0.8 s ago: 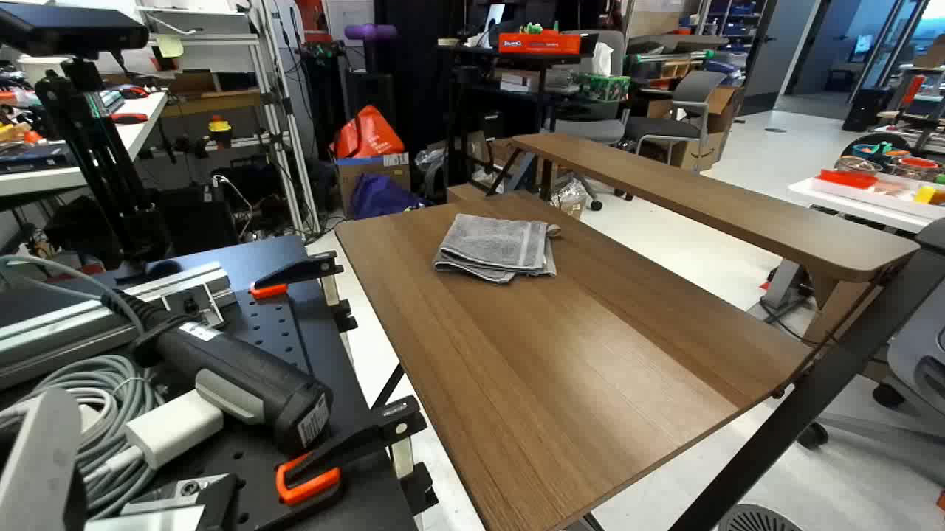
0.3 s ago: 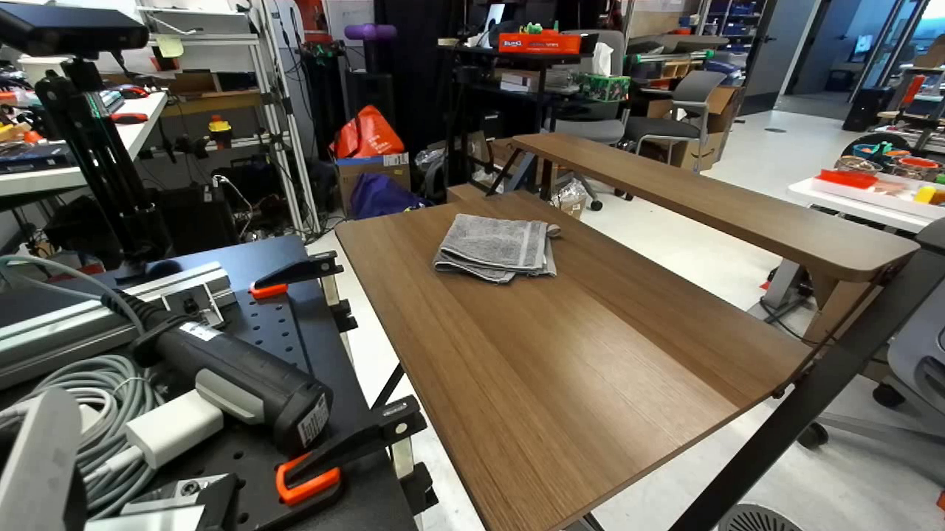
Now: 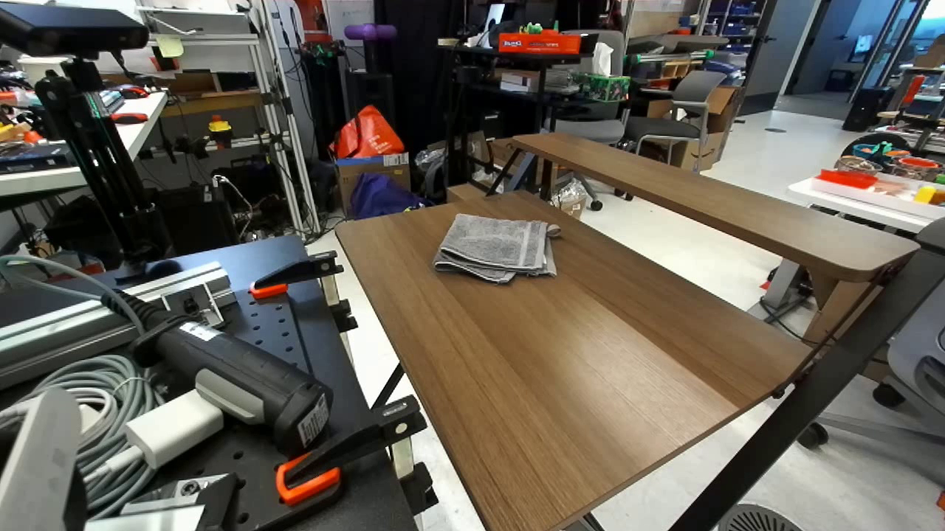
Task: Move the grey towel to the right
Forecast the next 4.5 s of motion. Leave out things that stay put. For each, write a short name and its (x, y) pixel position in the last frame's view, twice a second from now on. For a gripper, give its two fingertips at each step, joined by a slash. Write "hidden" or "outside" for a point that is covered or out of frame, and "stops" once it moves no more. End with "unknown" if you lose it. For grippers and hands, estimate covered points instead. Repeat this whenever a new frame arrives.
grey towel: (496, 246) (496, 246) (496, 246) (496, 246) (496, 246) (496, 246) (496, 246) (501, 247) (514, 254) (548, 281)
gripper: outside outside outside (409, 77)/(412, 68) (441, 142)/(446, 130) (459, 189)/(465, 174) (470, 230)/(475, 212) (478, 253)/(484, 234) (487, 258)/(497, 238) (510, 283)/(532, 258)

